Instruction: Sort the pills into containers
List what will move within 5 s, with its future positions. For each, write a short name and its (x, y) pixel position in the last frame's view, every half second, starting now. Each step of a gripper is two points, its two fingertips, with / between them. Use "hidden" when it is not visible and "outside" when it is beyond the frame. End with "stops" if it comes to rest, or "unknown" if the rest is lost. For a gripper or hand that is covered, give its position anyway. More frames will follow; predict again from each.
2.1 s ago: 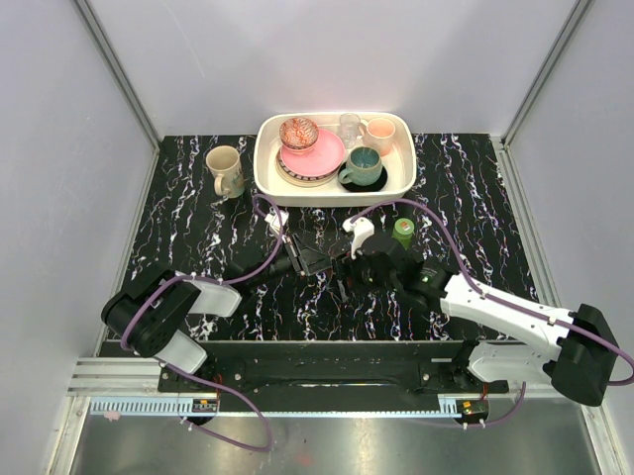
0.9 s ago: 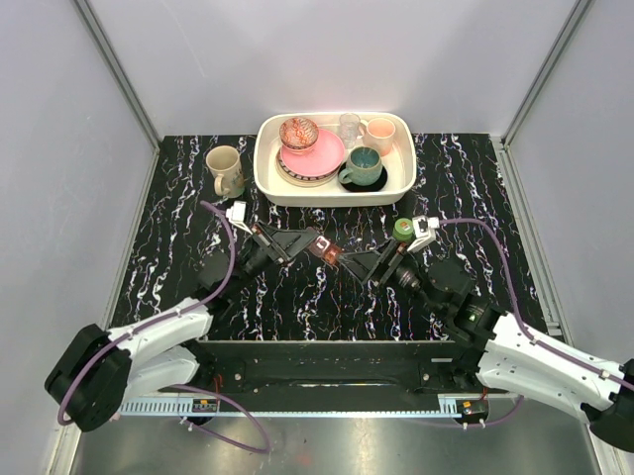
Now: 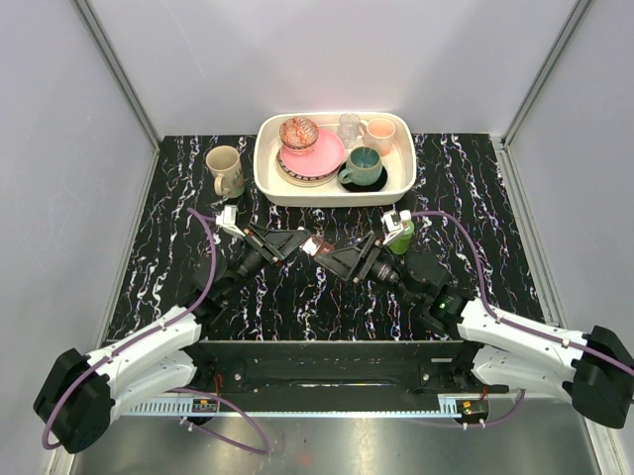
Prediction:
brown pill box: (317, 246) (316, 246) (315, 247) (313, 249) (312, 250) (313, 252) (313, 254) (316, 255) (321, 254) (327, 263) (331, 284)
robot's left gripper: (308, 234)/(309, 231) (307, 232)/(307, 230) (307, 232)/(307, 230) (306, 233)/(306, 231) (305, 236)/(305, 234) (307, 240)/(307, 237) (310, 242)/(310, 240) (310, 242)/(309, 239) (310, 249)/(308, 243) (312, 247)/(314, 257) (322, 267)/(320, 280)
robot's right gripper: (317, 256)/(324, 258) (318, 257)/(322, 258) (318, 257)/(322, 257) (318, 257)/(323, 257) (319, 257)/(322, 257) (319, 256)/(321, 257) (317, 255)/(323, 256) (319, 254)/(321, 254) (330, 253)/(333, 254) (329, 263)/(332, 262) (338, 278)/(340, 275)

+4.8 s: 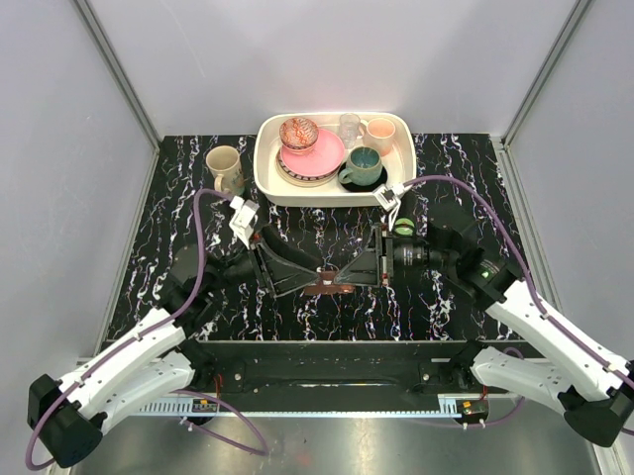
brown pill box: (329, 283) (334, 285) (334, 285) (333, 281) (326, 259) (317, 232) (315, 223) (317, 223) stops
robot's left gripper: (320, 262)/(320, 274) (324, 277)/(322, 283) (325, 277)/(323, 284) (326, 278)/(324, 282) (320, 261)/(318, 265) (304, 230)/(302, 230) (307, 227)/(306, 227) stops
robot's right gripper: (335, 278)/(337, 275) (340, 281)/(342, 277) (340, 280)/(342, 276) (340, 279)/(342, 275) (338, 248)/(350, 236) (341, 209)/(349, 207) (332, 206)/(338, 205) (328, 209)/(332, 209) stops

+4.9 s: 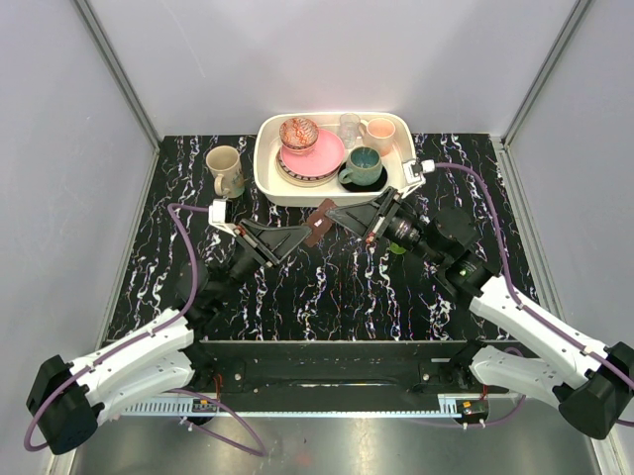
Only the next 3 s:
brown pill box: (320, 223) (322, 226) (341, 265) (345, 273) (349, 280) (346, 276) (343, 273)
robot's left gripper: (311, 227)/(310, 227) (312, 230)/(311, 230) (330, 265)/(333, 264) (340, 278)/(344, 276) (339, 275)/(345, 273) (328, 274)/(344, 270) (282, 254)/(310, 251)
robot's right gripper: (328, 213)/(329, 213) (341, 216)/(351, 213) (386, 236)/(406, 235) (399, 248)/(421, 249) (400, 253)/(422, 253) (399, 253)/(422, 253) (402, 254)/(431, 256)

